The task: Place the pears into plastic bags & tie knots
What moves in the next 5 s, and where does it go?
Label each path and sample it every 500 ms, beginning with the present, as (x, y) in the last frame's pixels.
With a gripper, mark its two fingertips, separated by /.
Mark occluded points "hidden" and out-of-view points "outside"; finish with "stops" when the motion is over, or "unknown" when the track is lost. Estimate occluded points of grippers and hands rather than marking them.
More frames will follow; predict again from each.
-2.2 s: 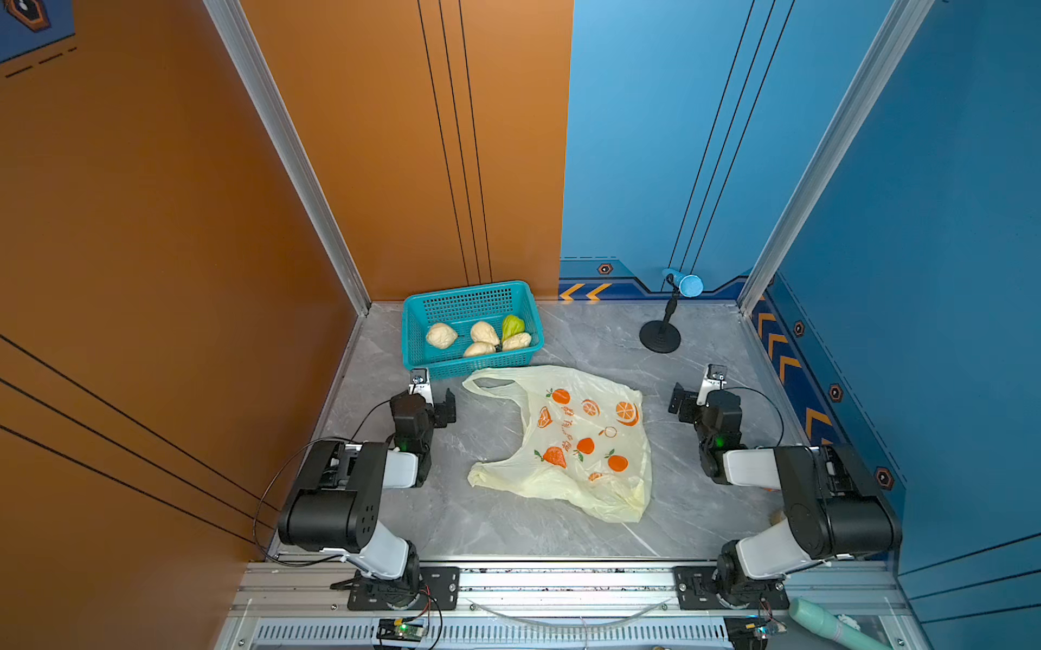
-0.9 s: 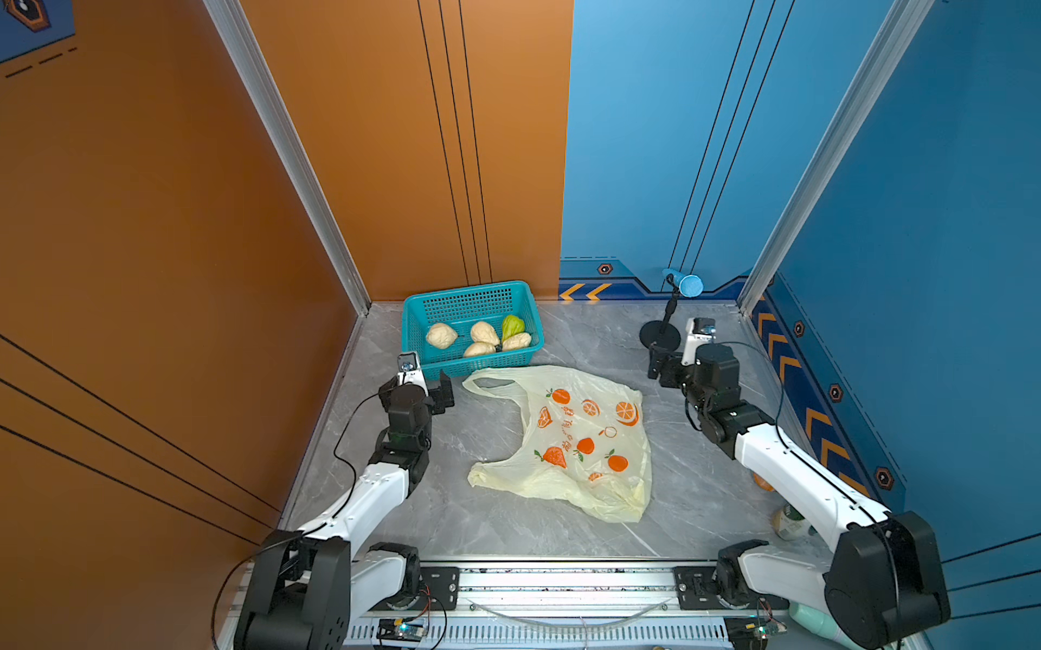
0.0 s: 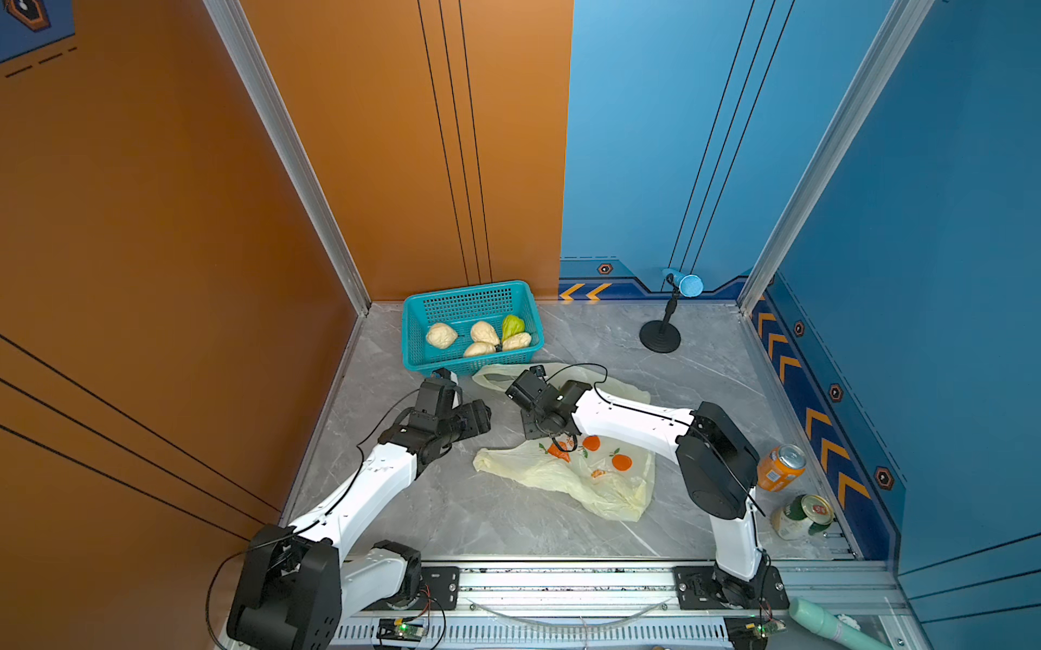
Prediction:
pale yellow plastic bag with orange print: (576, 442) (582, 435) (581, 421) (576, 409) (576, 398) (564, 395) (556, 395) (549, 396) (541, 396) (541, 386) (547, 385)
robot's left gripper: (459, 421)/(489, 412) (489, 424)/(512, 413) (527, 428)/(548, 415) (547, 426)/(554, 422) (528, 393)/(529, 393) (530, 404)/(531, 404) (532, 393)/(532, 393) (522, 383)/(522, 383) (497, 373)/(497, 373) (513, 375)/(513, 375) (515, 376)/(515, 376)
robot's right gripper: (538, 423)/(545, 421) (558, 409)/(558, 409) (572, 392)/(572, 392) (585, 378)/(585, 378) (641, 381)/(641, 381) (611, 382)/(634, 388) (566, 379)/(586, 365) (539, 402)/(540, 402) (569, 495)/(570, 494) (579, 399)/(600, 392) (596, 357)/(621, 364)

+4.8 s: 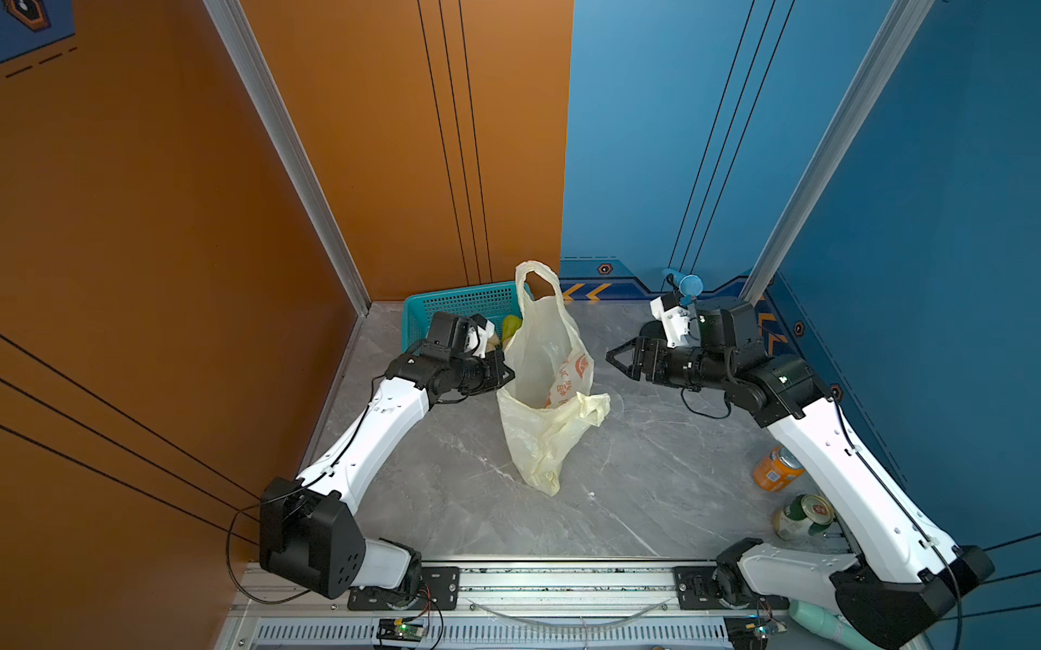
pale yellow plastic bag with orange print: (547, 385) (547, 385) (571, 392) (584, 396) (574, 398) (590, 395) (594, 393) (597, 391) (594, 390) (591, 392) (596, 405)
teal plastic basket: (472, 328) (472, 328) (472, 328) (472, 328) (472, 328) (472, 328) (472, 336) (474, 356) stops
round cream pear: hidden (441, 335) hidden (441, 335) hidden hidden (441, 338) hidden (434, 377) stops
cream pear: (483, 333) hidden (483, 333) hidden hidden (483, 333) (483, 338) (488, 353) (486, 356) (486, 356) (495, 342)
cream pear: hidden hidden hidden hidden hidden (478, 351) (482, 356) (498, 371) stops
robot's left gripper: (513, 375)/(514, 375) (519, 377)/(519, 377) (501, 381)/(502, 381) (538, 385)/(541, 385) (481, 345)/(513, 340) (446, 341)/(468, 334) (431, 376)/(456, 369) (486, 393)/(513, 391) (459, 347)/(493, 335) (471, 360)/(497, 346) (471, 351)/(490, 341)
robot's right gripper: (608, 357)/(632, 363) (569, 381)/(587, 383) (644, 378)/(644, 378) (627, 390)/(628, 390) (627, 393)/(628, 393) (635, 393)/(635, 393) (640, 390)/(640, 390) (644, 387)/(644, 387) (645, 387)/(645, 387) (643, 386)/(643, 386) (637, 383)/(637, 383)

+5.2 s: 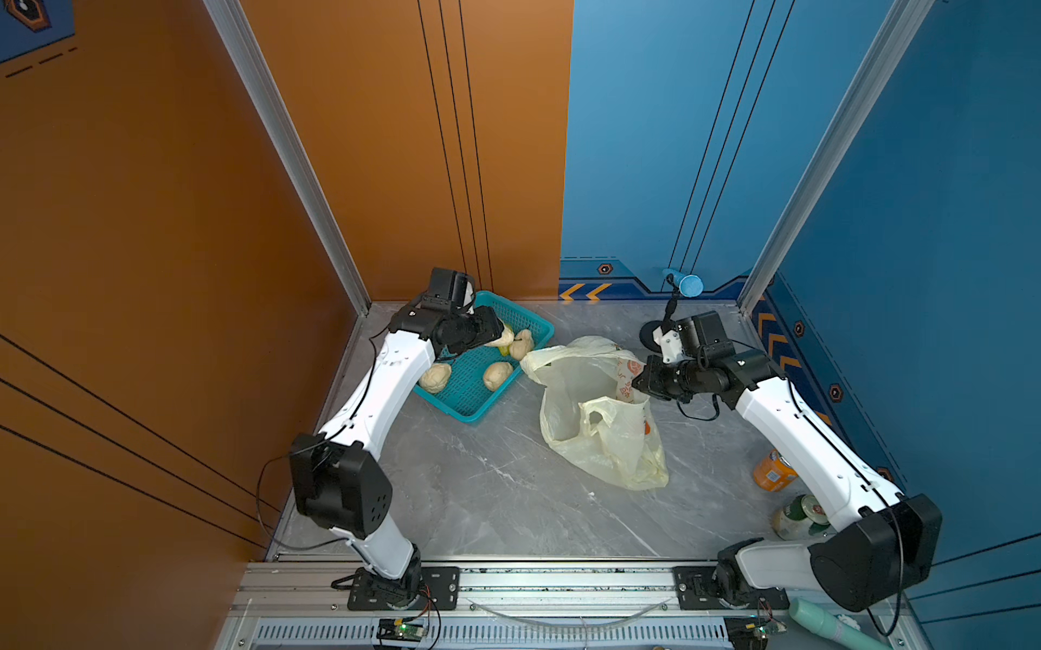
pale yellow plastic bag with orange print: (599, 411) (614, 393) (583, 387) (559, 388) (576, 397) (589, 395) (598, 392) (592, 390) (588, 390) stops
round cream pear: (434, 377) hidden (434, 377) hidden (434, 377) (434, 377) (434, 377) (434, 377) (440, 379) (457, 370) (469, 356)
cream pear: (499, 335) (510, 389) (537, 390) (543, 362) hidden hidden hidden hidden hidden hidden hidden
robot's left gripper: (480, 336)/(502, 328) (488, 392)/(511, 385) (533, 411)/(553, 405) (508, 349)/(530, 343) (562, 385)/(587, 388) (539, 358)/(580, 364) (449, 353)/(487, 348) (420, 364)/(455, 370) (430, 369)/(450, 374) (457, 330)/(474, 330) (458, 353)/(487, 356)
robot's right gripper: (633, 384)/(634, 384) (629, 368)/(629, 368) (608, 367)/(608, 367) (575, 369)/(575, 369) (624, 404)/(624, 404) (634, 405)/(634, 405) (645, 394)/(645, 394) (642, 395)/(642, 395) (639, 393)/(639, 393) (635, 394)/(635, 394) (629, 391)/(629, 392)

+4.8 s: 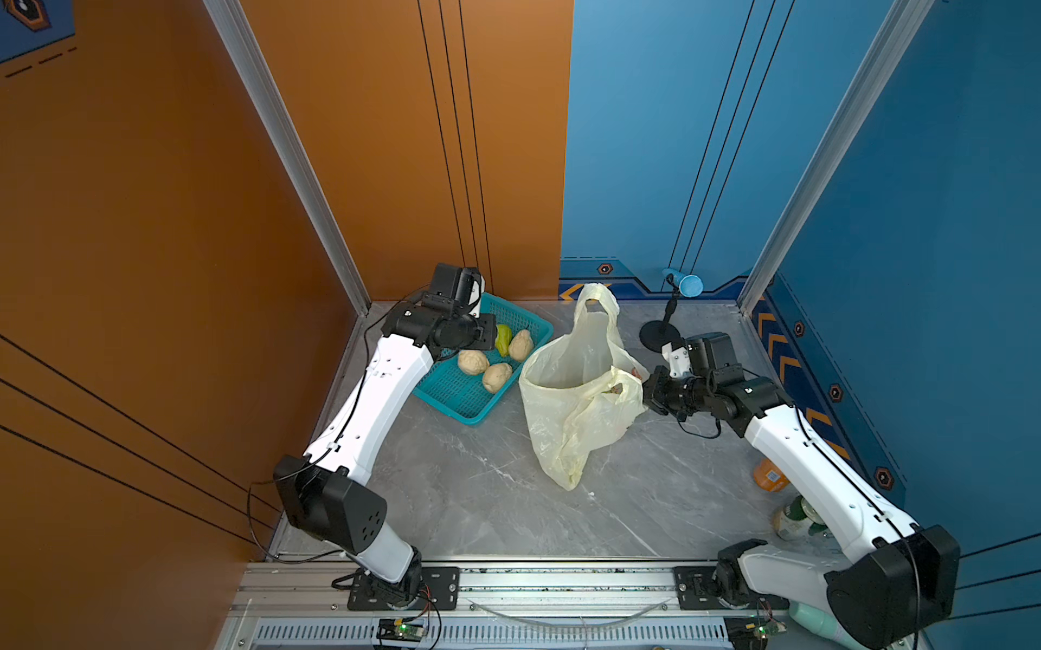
cream pear: (496, 377) (496, 377) (496, 377) (496, 377) (496, 377) hidden (496, 377) (495, 375) (492, 369) (493, 349) (540, 367)
robot's left gripper: (474, 332)/(494, 333) (448, 351)/(484, 349) (455, 354)/(482, 347) (463, 332)/(487, 327) (523, 352)/(550, 353) (556, 375)/(590, 379) (483, 336)/(514, 330) (477, 377)/(507, 374) (484, 369)/(500, 368) (475, 345)/(492, 344) (524, 367)/(539, 369)

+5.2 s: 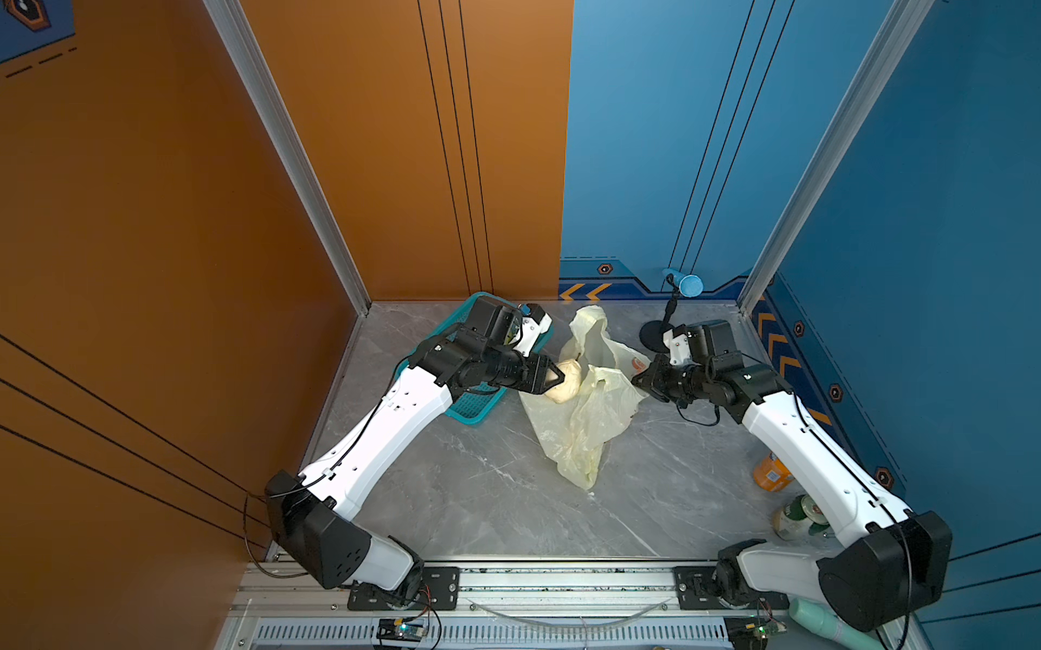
cream pear: hidden hidden hidden (520, 344) (520, 346) (516, 349) (507, 325) (530, 298) (579, 314) (606, 358) (600, 375)
robot's left gripper: (546, 374)/(561, 377) (557, 346)/(572, 350) (565, 377)/(587, 385) (504, 338)/(529, 339) (499, 349)/(528, 349) (507, 344)/(531, 345) (503, 328)/(522, 329) (494, 285)/(517, 287) (592, 311)/(615, 325) (592, 340)/(612, 353) (576, 369)/(600, 384)
robot's right gripper: (633, 381)/(634, 381) (631, 382)/(631, 382) (639, 378)/(639, 378) (652, 375)/(652, 375) (654, 375)/(655, 375) (649, 377)/(649, 377) (637, 375)/(637, 375) (614, 376)/(614, 376) (608, 371)/(608, 371) (611, 372)/(612, 372) (620, 366)/(620, 366)

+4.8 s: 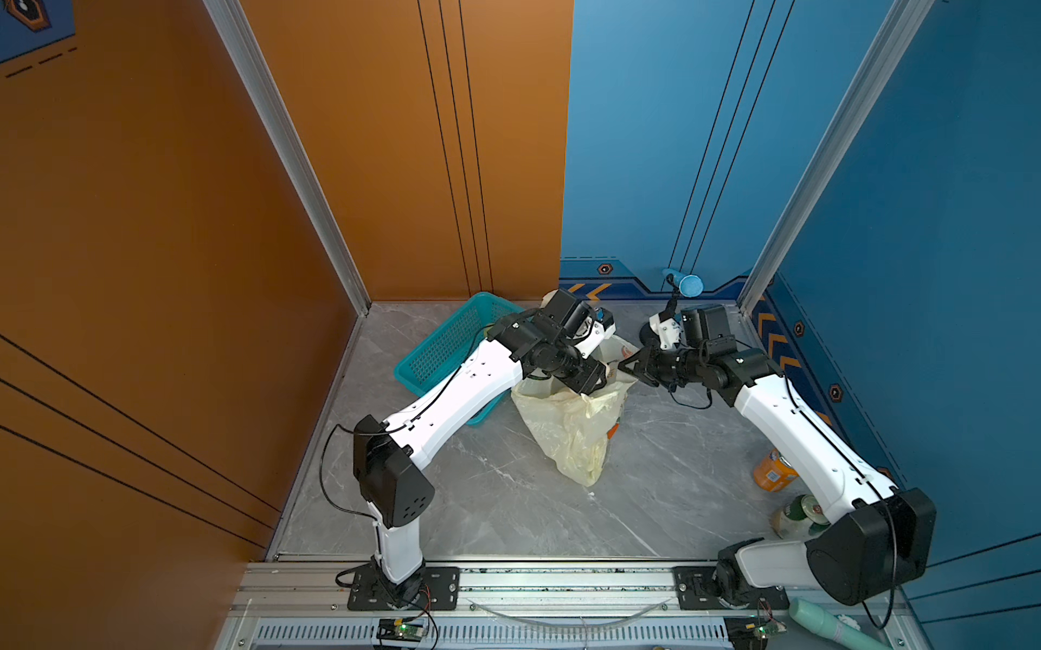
green pear: hidden hidden (494, 338) (493, 338) (491, 338) (501, 265) (606, 299) (625, 342) hidden hidden hidden
robot's left gripper: (584, 369)/(602, 383) (567, 345)/(597, 360) (491, 317)/(520, 313) (479, 342)/(507, 340) (485, 339)/(502, 338) (492, 273)/(513, 274) (604, 290)/(626, 304) (605, 350)/(624, 364) (588, 321)/(620, 342) (540, 306)/(569, 316) (540, 323)/(555, 326)
robot's right gripper: (620, 366)/(620, 366) (631, 362)/(631, 363) (646, 364)/(646, 365) (646, 365)/(646, 365) (643, 366)/(643, 366) (639, 367)/(639, 367) stops

